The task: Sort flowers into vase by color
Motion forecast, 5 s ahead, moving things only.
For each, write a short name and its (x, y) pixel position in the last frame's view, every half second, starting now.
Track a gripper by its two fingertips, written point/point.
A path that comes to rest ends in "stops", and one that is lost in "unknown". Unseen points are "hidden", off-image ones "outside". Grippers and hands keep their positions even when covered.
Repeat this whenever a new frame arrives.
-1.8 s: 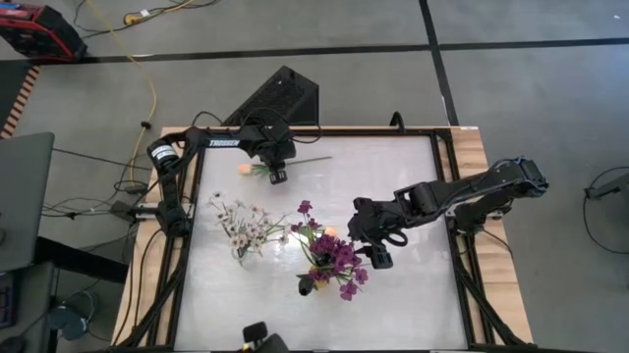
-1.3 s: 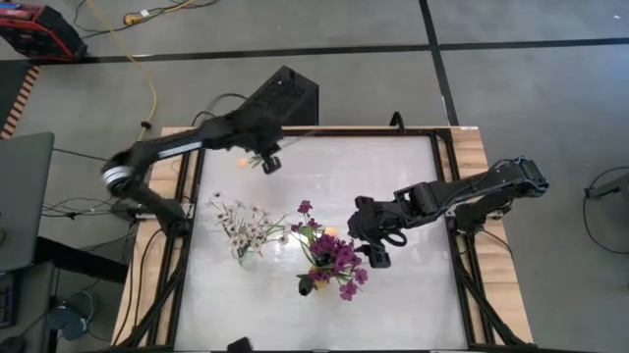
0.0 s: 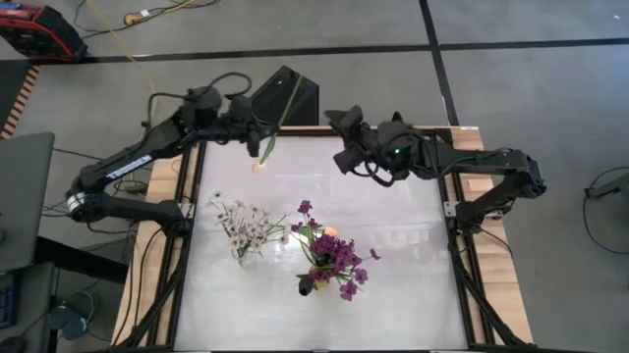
peach tulip: (273, 135) (288, 145) (291, 153) (287, 160) (300, 141) (300, 118) (294, 110) (292, 112) (272, 118) (221, 128) (199, 224)
robot's left gripper: (278, 127)/(278, 127) (300, 140)/(300, 140) (301, 144)/(301, 144) (302, 146)/(302, 147) (291, 120)/(291, 130) (300, 121)/(299, 133) (312, 125)/(312, 137) (320, 123)/(321, 135) (321, 133)/(321, 133) (270, 130)/(270, 130) (210, 263)/(210, 263)
robot's right gripper: (332, 122)/(328, 111) (319, 122)/(312, 113) (320, 122)/(312, 116) (317, 125)/(316, 124) (340, 125)/(340, 125) (331, 130)/(331, 130) (322, 134)/(322, 133) (319, 141)/(319, 141) (319, 147)/(319, 141) (333, 156)/(333, 136) (348, 171)/(348, 152)

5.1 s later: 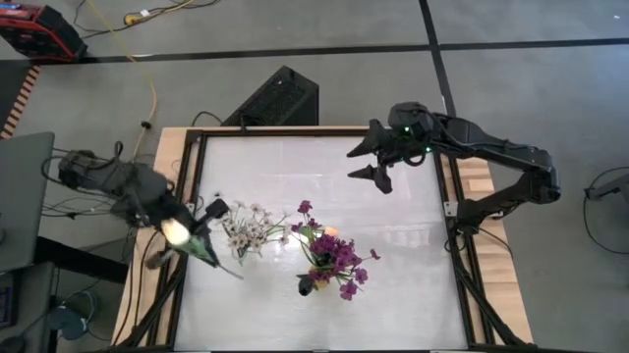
peach tulip: (196, 247) (205, 253) (208, 245) (216, 236) (228, 233) (225, 234) stops
robot's left gripper: (217, 265)/(217, 265) (222, 263)/(222, 263) (225, 253)/(225, 253) (229, 246)/(229, 246) (235, 244)/(235, 244) (235, 241)/(234, 246) (223, 231)/(221, 239) (220, 200)/(222, 208) (231, 187)/(233, 194) (256, 160)/(258, 167) (285, 192)/(285, 199)
robot's right gripper: (348, 175)/(348, 157) (348, 186)/(346, 167) (348, 186)/(346, 167) (348, 185)/(346, 167) (348, 186)/(346, 168) (348, 186)/(346, 168) (348, 187)/(346, 168) (352, 202)/(352, 184) (354, 228)/(352, 209) (357, 242)/(355, 222) (361, 253)/(359, 233)

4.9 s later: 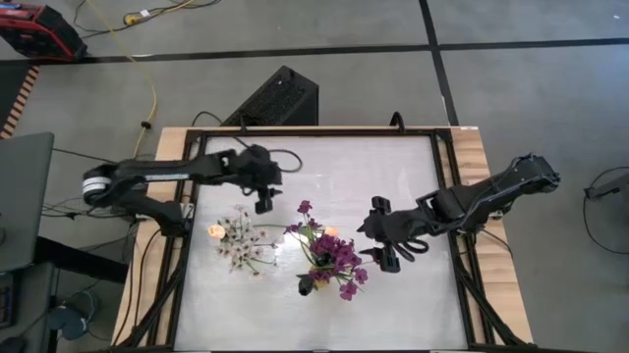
peach tulip: (305, 230) (305, 230) (305, 230) (305, 227) (309, 191) (271, 141) (190, 148) (160, 160) (170, 170) (182, 188) (194, 206)
robot's left gripper: (282, 184)/(282, 191) (287, 219)/(286, 225) (287, 220)/(285, 227) (282, 223)/(281, 225) (295, 197)/(295, 197) (269, 146)/(269, 146) (202, 164)/(202, 164) (195, 180)/(195, 180) (181, 188)/(181, 188) (205, 204)/(205, 204) (212, 207)/(212, 207)

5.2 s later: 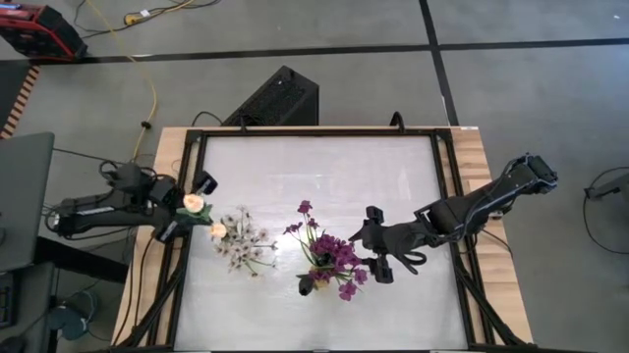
peach tulip: (199, 214) (185, 222) (180, 223) (189, 227) (199, 232) (210, 237) (224, 237) (225, 237) (228, 240) (225, 236) (222, 232)
robot's left gripper: (211, 222)/(211, 222) (206, 229)/(206, 229) (208, 231)/(208, 231) (207, 230)/(207, 230) (213, 234)/(213, 234) (225, 240)/(225, 240) (232, 241)/(232, 241) (234, 239)/(233, 241) (233, 238)/(232, 240) (230, 228)/(227, 234) (228, 230)/(222, 241)

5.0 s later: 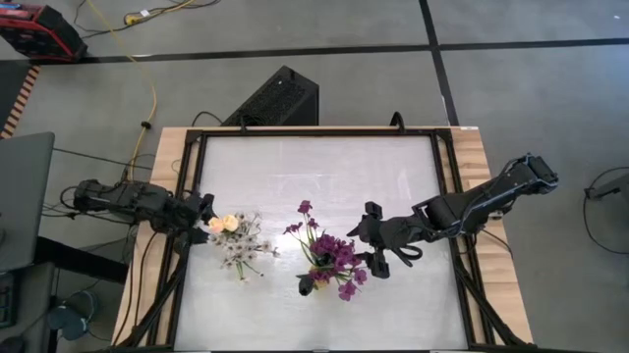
robot's left gripper: (228, 230)/(222, 241) (223, 213)/(222, 223) (229, 192)/(233, 202) (224, 159)/(230, 170) (230, 161)/(235, 172) (234, 168)/(238, 177) (239, 173)/(243, 183) (241, 178)/(244, 187) (245, 185)/(247, 195) (248, 193)/(249, 203) (248, 193)/(249, 203)
robot's right gripper: (349, 257)/(348, 236) (355, 247)/(355, 227) (363, 211)/(366, 191) (361, 180)/(365, 162) (365, 192)/(367, 177) (373, 190)/(373, 189) (380, 192)/(380, 192) (389, 194)/(389, 194) (389, 198)/(389, 198) stops

